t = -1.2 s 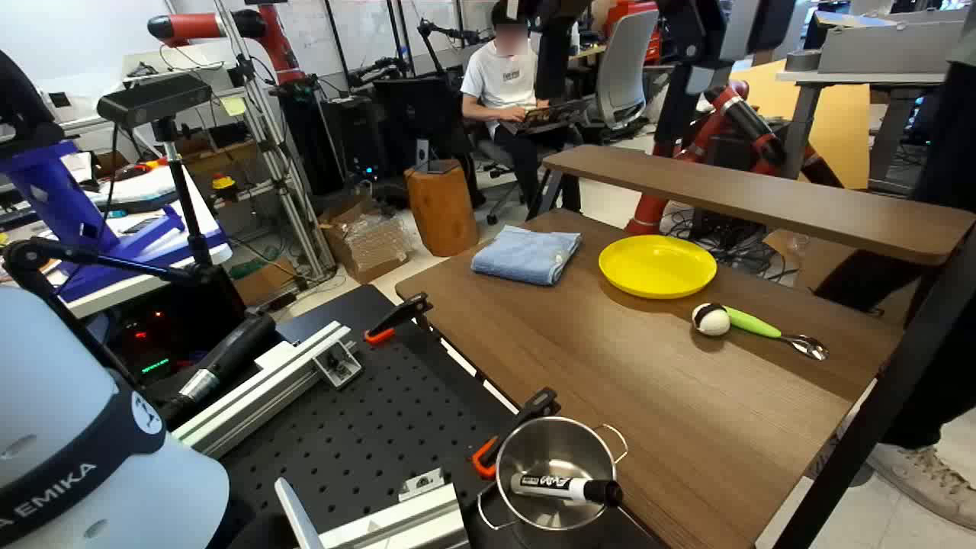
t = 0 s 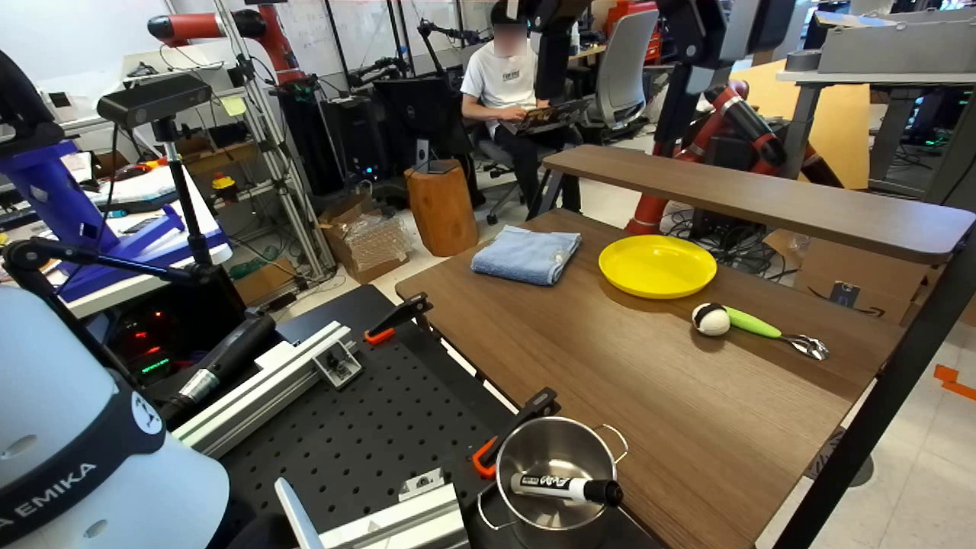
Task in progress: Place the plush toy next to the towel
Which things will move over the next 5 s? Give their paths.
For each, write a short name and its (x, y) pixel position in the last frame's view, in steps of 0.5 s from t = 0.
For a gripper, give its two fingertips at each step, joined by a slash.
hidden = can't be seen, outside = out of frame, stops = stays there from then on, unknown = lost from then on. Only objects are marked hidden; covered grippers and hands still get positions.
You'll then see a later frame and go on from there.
gripper: (672, 138)/(558, 100) (672, 138)/(558, 100) (672, 138)/(558, 100) (672, 138)/(558, 100) (717, 146)/(603, 121) (752, 214)/(652, 188) (766, 250)/(684, 218) (760, 285)/(692, 252) (758, 316)/(695, 281) (757, 343)/(694, 309) (762, 344)/(700, 311)

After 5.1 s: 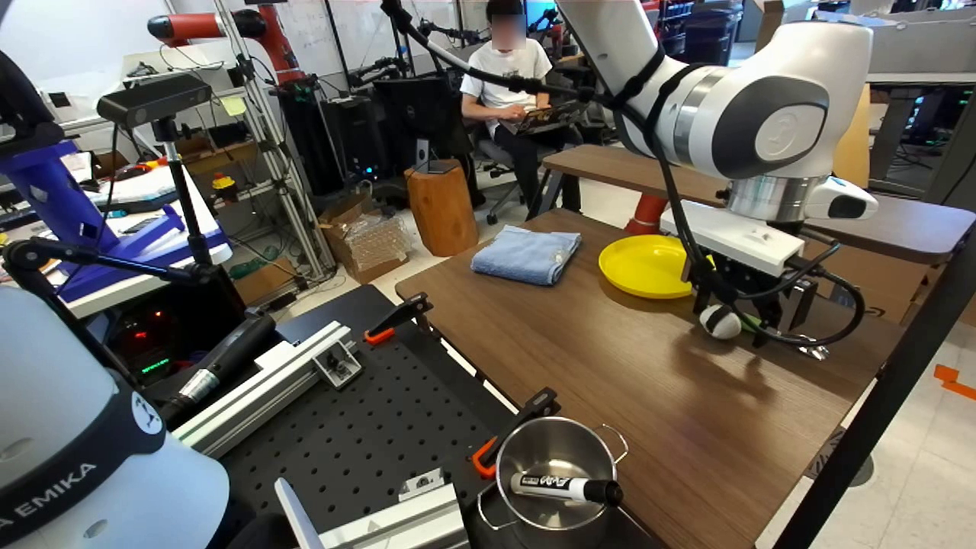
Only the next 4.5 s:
white and black plush toy: (720, 320) (721, 316) (723, 312) (708, 305) (625, 291) (557, 280) (550, 286) stops
gripper: (758, 344)/(701, 314) (741, 340)/(717, 327) (744, 342)/(727, 333) (721, 318)/(703, 311) (618, 297)/(603, 293) (562, 289)/(548, 287) (554, 298)/(541, 297) (562, 302)/(541, 300) (583, 302)/(537, 298) (587, 288)/(538, 285)

